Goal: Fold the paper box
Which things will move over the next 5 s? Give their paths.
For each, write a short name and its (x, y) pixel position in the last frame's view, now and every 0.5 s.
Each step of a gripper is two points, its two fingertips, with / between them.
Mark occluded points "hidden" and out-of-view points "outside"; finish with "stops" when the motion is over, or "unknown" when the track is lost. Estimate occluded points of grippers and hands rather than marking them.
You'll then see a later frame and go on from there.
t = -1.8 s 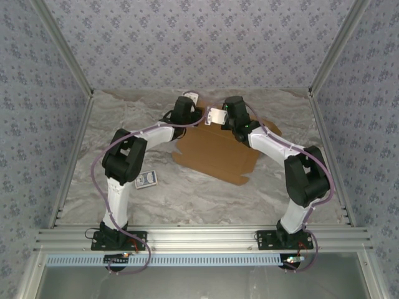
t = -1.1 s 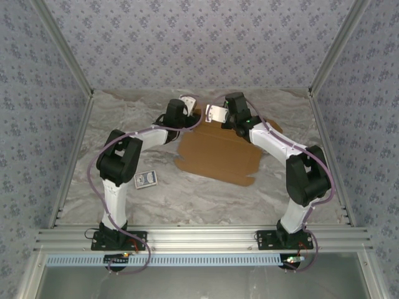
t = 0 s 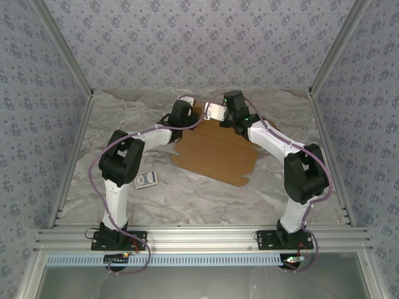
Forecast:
brown cardboard box: (221, 145) (220, 143) (219, 148) (218, 155) (215, 157) (212, 156) (214, 156) (217, 155) (218, 154) (219, 153) (221, 148)

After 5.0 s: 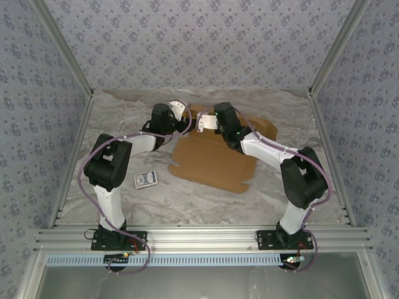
robot's left gripper: (187, 114)/(196, 119) (180, 119)/(191, 125) (174, 102)/(185, 103) (184, 109)/(191, 105) (189, 110)/(193, 106) (190, 110)/(193, 107) (190, 110)/(192, 108) (188, 111)/(192, 108) (176, 114)/(183, 109) (185, 117)/(194, 121) (187, 120)/(193, 123)

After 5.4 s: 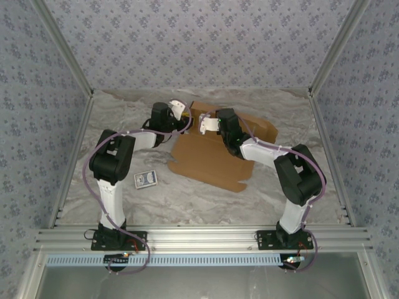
brown cardboard box: (221, 146) (220, 146) (217, 149) (211, 149) (210, 145) (211, 146) stops
robot's left gripper: (189, 115)/(193, 118) (192, 114)/(193, 115) (190, 116)/(191, 116) (184, 116)/(184, 116) (178, 118)/(179, 118) stops
robot's right gripper: (221, 111)/(221, 111) (222, 111)/(222, 110) (221, 116)/(221, 111) (215, 125)/(221, 113) (240, 118)/(258, 112) (236, 115)/(253, 117) (234, 113)/(246, 118) (237, 111)/(242, 114) (240, 110)/(245, 114) (249, 118)/(263, 124) (243, 142)/(258, 146)

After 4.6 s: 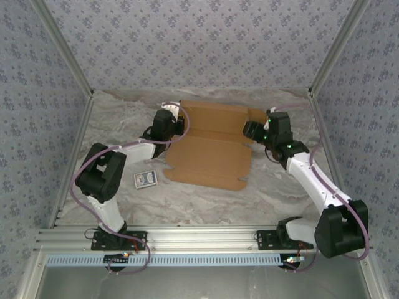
robot's right gripper: (247, 127)/(261, 132) (242, 141)/(258, 146) (240, 136)/(251, 140) (238, 134)/(244, 135) (232, 138)/(237, 139) (235, 133)/(246, 133) (269, 124)/(282, 126) (264, 125)/(273, 129) (248, 126)/(256, 126) (241, 124)/(247, 123) (238, 122)/(244, 120)

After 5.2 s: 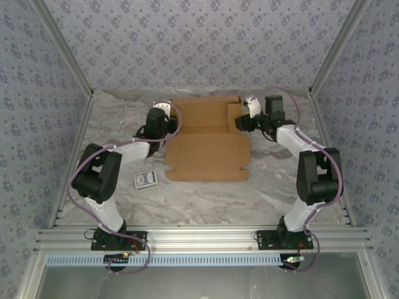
robot's right gripper: (234, 120)/(241, 117) (236, 114)/(240, 113) (239, 112)/(242, 112) (242, 117)/(244, 117) (239, 118)/(245, 118) (232, 118)/(245, 118) (235, 124)/(250, 121) (244, 126)/(261, 122) (250, 127)/(261, 125) (237, 119)/(245, 117) (231, 116)/(237, 113)

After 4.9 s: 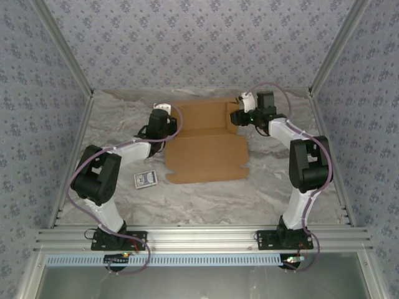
brown cardboard box: (206, 141) (208, 140) (208, 142) (205, 145) (204, 145) (204, 145) (205, 142) (205, 144) (205, 146) (201, 153) (196, 164)
robot's left gripper: (171, 119)/(171, 119) (171, 119)/(171, 119) (172, 119)/(172, 119) (172, 120)/(173, 120) (172, 120)/(173, 120) (172, 118)/(173, 118) (175, 117)/(175, 117) (174, 121)/(175, 121) (174, 122)/(174, 122) (170, 120)/(171, 120) (172, 131)/(172, 131)
robot's right gripper: (231, 116)/(238, 113) (233, 111)/(236, 110) (238, 114)/(240, 114) (234, 119)/(242, 119) (227, 124)/(244, 121) (242, 96)/(257, 98) (237, 104)/(246, 109) (235, 111)/(242, 115) (237, 108)/(250, 113) (247, 105)/(264, 108) (230, 121)/(246, 118)

